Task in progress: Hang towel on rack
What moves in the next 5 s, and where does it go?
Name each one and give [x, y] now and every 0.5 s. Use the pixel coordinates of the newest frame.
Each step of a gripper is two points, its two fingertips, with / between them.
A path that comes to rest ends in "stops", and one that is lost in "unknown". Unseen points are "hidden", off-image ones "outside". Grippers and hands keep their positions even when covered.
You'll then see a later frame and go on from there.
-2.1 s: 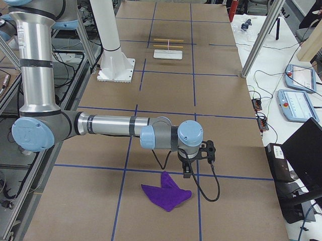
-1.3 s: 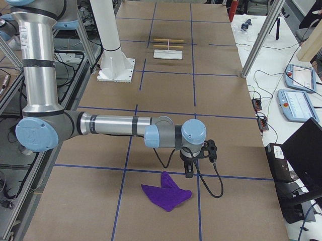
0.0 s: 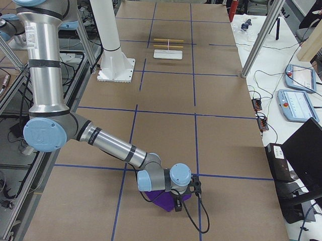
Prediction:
purple towel: [167, 194] [167, 194] [170, 191] [181, 180] [196, 139] [208, 89] [204, 66] [200, 51] [196, 43] [193, 35] [191, 33]
robot's left gripper: outside outside outside outside outside outside [197, 1]/[198, 4] [195, 13]/[199, 12] [187, 24]/[194, 22] [186, 28]/[195, 23] [185, 29]/[195, 22]
robot's right gripper: [174, 188]/[176, 206] [172, 188]/[175, 206] [176, 193]/[176, 197] [186, 180]/[187, 182] [204, 143]/[205, 144] [210, 88]/[209, 90] [204, 58]/[204, 60] [199, 38]/[198, 40] [194, 32]/[193, 33] [192, 28]/[191, 29] [191, 27]/[191, 28]

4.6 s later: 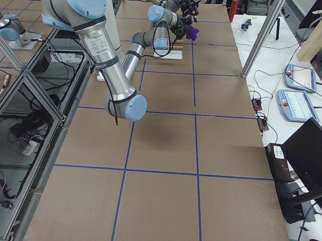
purple towel: [192, 33] [191, 33] [191, 32] [190, 32] [190, 32] [188, 34] [186, 36] [184, 35] [184, 31] [183, 27] [180, 28]
robot's left gripper: [186, 29]/[195, 23] [184, 30]/[194, 23] [182, 31]/[192, 24] [182, 31]/[192, 25] [183, 31]/[191, 26] [186, 28]/[187, 28] [187, 24]/[187, 24] [187, 22]/[187, 22] [187, 16]/[187, 15] [189, 7]/[189, 7] [189, 7]/[189, 6]
robot's right gripper: [192, 28]/[191, 29] [191, 27]/[190, 28] [191, 26]/[190, 27] [190, 26]/[189, 27] [190, 27]/[189, 28] [190, 27]/[189, 28] [188, 32]/[187, 33] [186, 37]/[180, 45] [187, 49]/[180, 62] [192, 66]/[188, 79] [194, 83]/[193, 94]

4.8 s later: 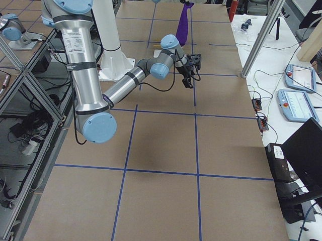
purple towel: [183, 25] [175, 32] [167, 39] [163, 42] [165, 41] [167, 40] [167, 43] [167, 46] stops
robot's left gripper: [189, 6]/[189, 6] [186, 12]/[186, 12] [175, 20]/[175, 20] [168, 23]/[168, 23] [171, 14]/[171, 14] [172, 18]/[172, 18] [172, 17]/[174, 20] [172, 13]/[175, 20] [182, 4]/[182, 12] outside/[190, 2] outside
robot's right gripper: [193, 75]/[192, 87] [190, 96]/[192, 107] [183, 116]/[187, 129] [177, 125]/[182, 139] [175, 126]/[179, 140] [174, 126]/[178, 141] [177, 125]/[181, 140] [177, 132]/[180, 147] [174, 137]/[176, 154] [172, 142]/[175, 159] [172, 146]/[174, 164]

